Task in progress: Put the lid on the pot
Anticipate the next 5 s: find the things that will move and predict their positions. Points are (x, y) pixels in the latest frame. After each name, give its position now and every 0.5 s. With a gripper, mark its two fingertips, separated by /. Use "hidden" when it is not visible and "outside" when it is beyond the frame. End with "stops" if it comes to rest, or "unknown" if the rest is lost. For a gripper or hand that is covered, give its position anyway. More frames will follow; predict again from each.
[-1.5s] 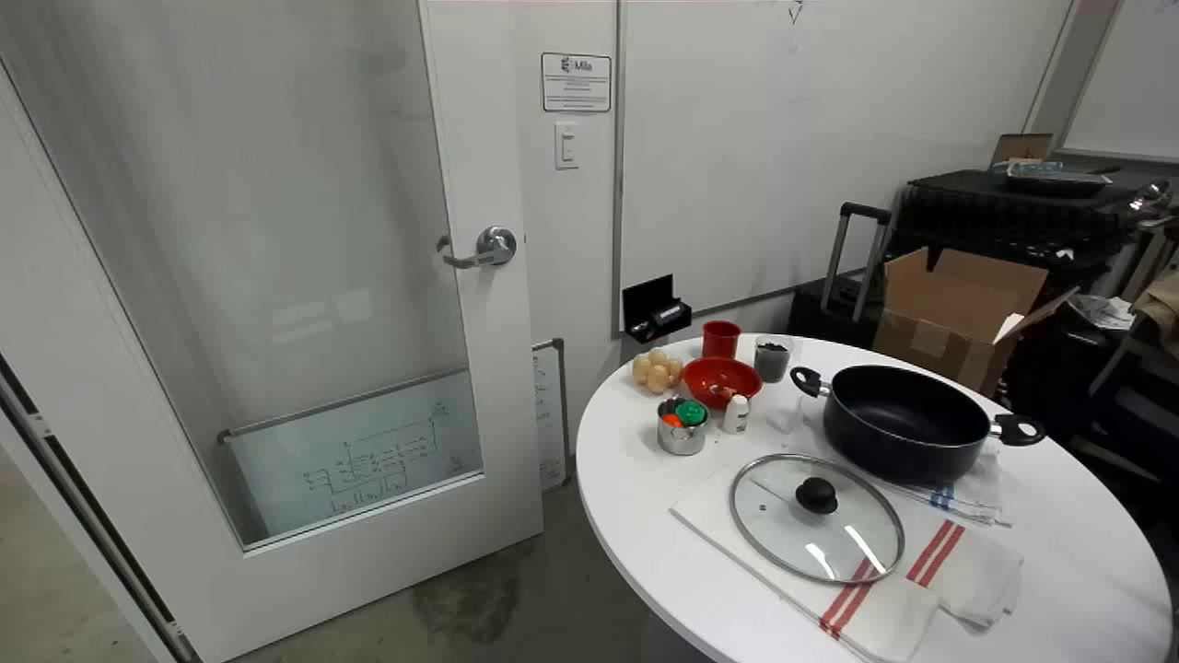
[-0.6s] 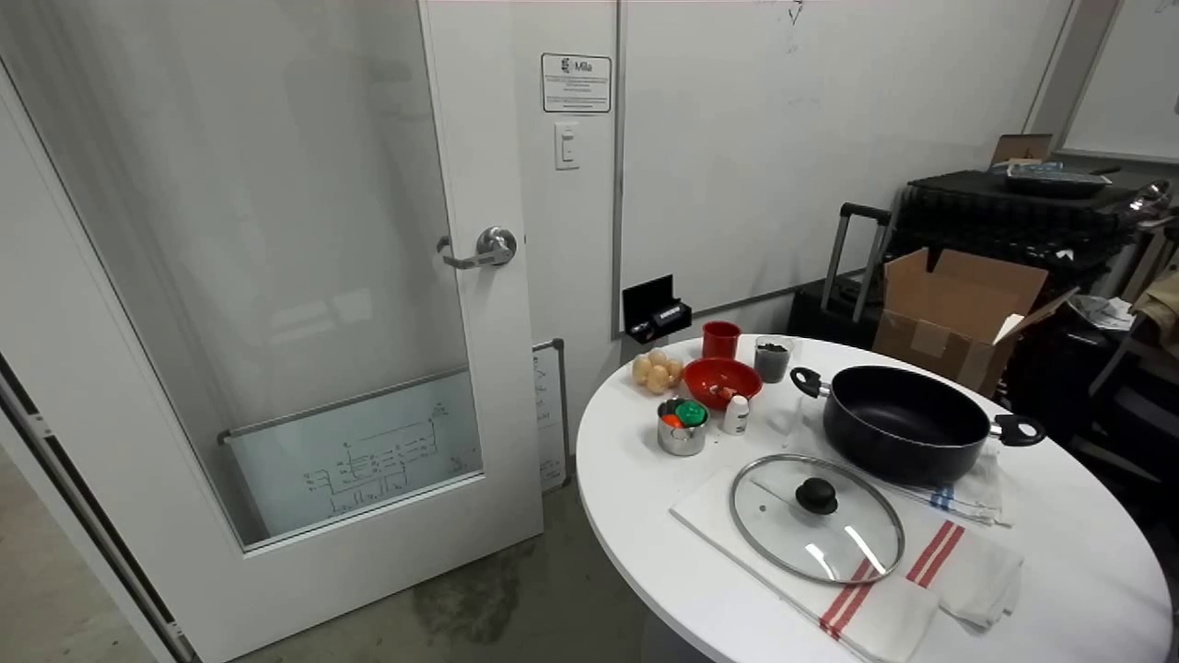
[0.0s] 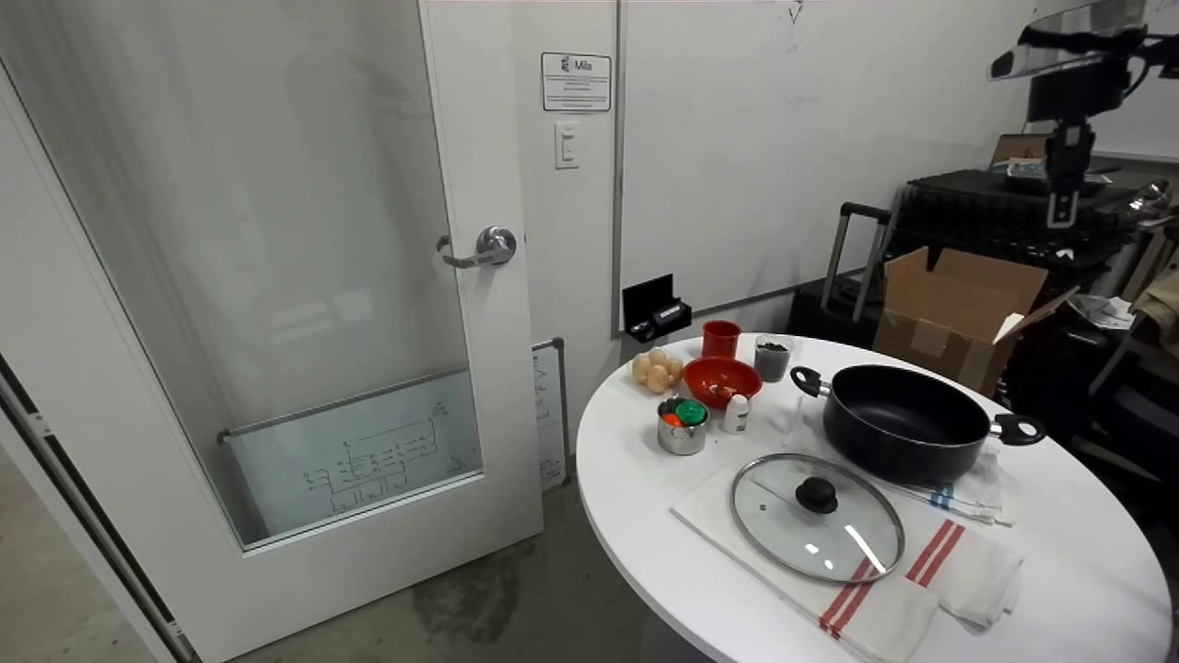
gripper: (1061, 212)/(1062, 224) (960, 278)/(972, 297) (879, 337)/(890, 364) (827, 379)/(838, 409) (812, 417)/(830, 450) (815, 450)/(841, 485) (815, 475)/(847, 511) (803, 479)/(840, 516) (802, 478)/(840, 515) (804, 482)/(839, 515) (806, 486)/(826, 506)

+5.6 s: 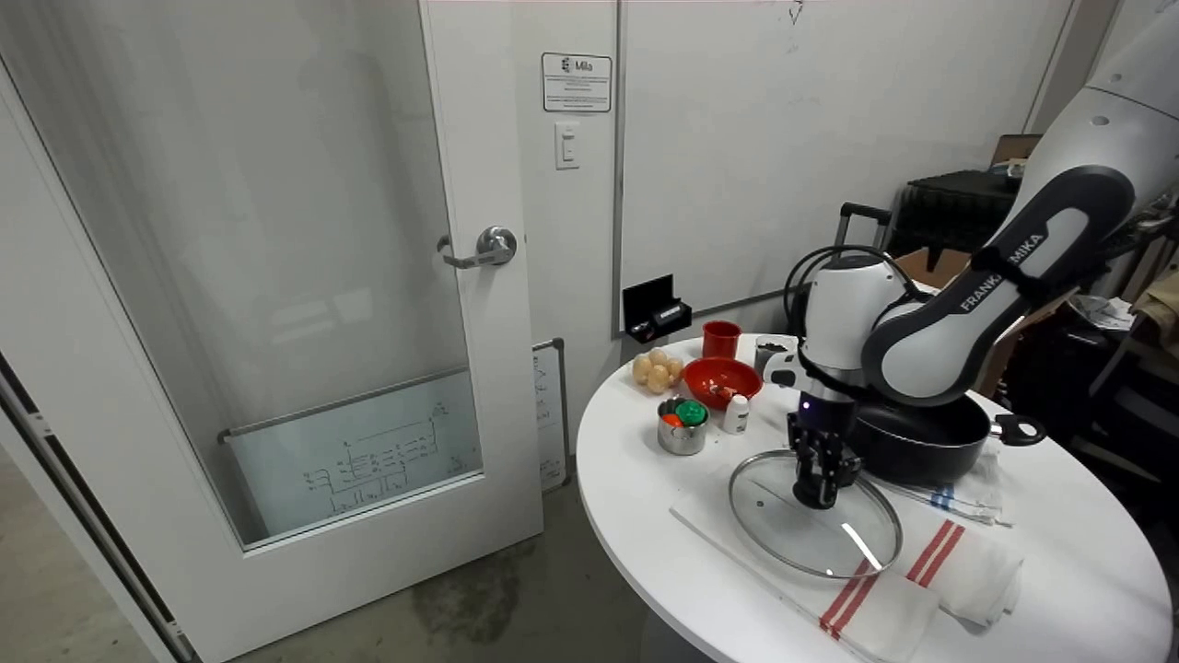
glass lid with black knob: (814, 514) (813, 481) (814, 427) (834, 387) (855, 371) (875, 369) (892, 373) (907, 377) (910, 381) (909, 390) (909, 394)
gripper: (804, 483)/(824, 502) (801, 452)/(822, 471) (804, 399)/(824, 416) (826, 359)/(839, 374) (853, 344)/(859, 357) (874, 343)/(874, 354) (895, 348)/(892, 358) (909, 356)/(904, 366) (913, 360)/(907, 368) (912, 368)/(906, 376) (910, 372)/(903, 380)

